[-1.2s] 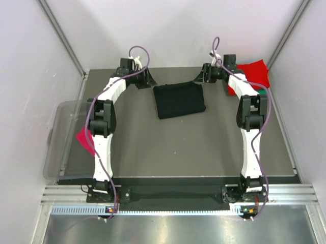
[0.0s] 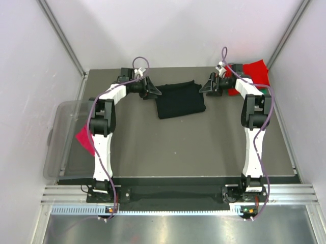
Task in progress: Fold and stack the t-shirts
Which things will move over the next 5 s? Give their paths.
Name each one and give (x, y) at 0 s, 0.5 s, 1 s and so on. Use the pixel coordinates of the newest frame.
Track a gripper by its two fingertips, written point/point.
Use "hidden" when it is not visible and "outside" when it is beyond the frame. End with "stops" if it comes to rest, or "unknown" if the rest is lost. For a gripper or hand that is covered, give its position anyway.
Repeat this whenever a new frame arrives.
black folded t-shirt: (179, 100) (179, 100) (179, 100) (183, 99) (193, 97) (204, 92) (220, 75) (226, 76) (237, 71) (241, 70) (245, 70)
robot's left gripper: (157, 97)/(161, 94) (152, 101)/(156, 97) (158, 99)/(162, 96) (161, 97)/(164, 95) (153, 95)/(159, 94) (144, 95)/(151, 93) (142, 98)/(149, 97) stops
robot's right gripper: (199, 92)/(206, 95) (192, 93)/(200, 96) (190, 93)/(198, 96) (186, 97)/(191, 98) (192, 101)/(193, 101) (217, 88)/(217, 88) (227, 68)/(228, 68) (233, 67)/(233, 67) (244, 59)/(244, 59) (254, 57)/(254, 57) (256, 58)/(256, 58)

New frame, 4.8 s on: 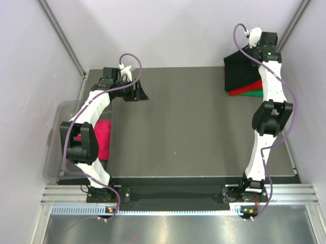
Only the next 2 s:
black folded t-shirt: (244, 70) (247, 70) (248, 71) stops
robot's left gripper: (141, 100)/(148, 99) (141, 101)/(148, 100) (132, 97)/(141, 97) (118, 98)/(134, 104) (116, 120)/(132, 125)
robot's right gripper: (255, 58)/(255, 58) (258, 58)/(260, 58) (266, 59)/(286, 56) (243, 91)/(263, 89) (237, 114)/(256, 112)

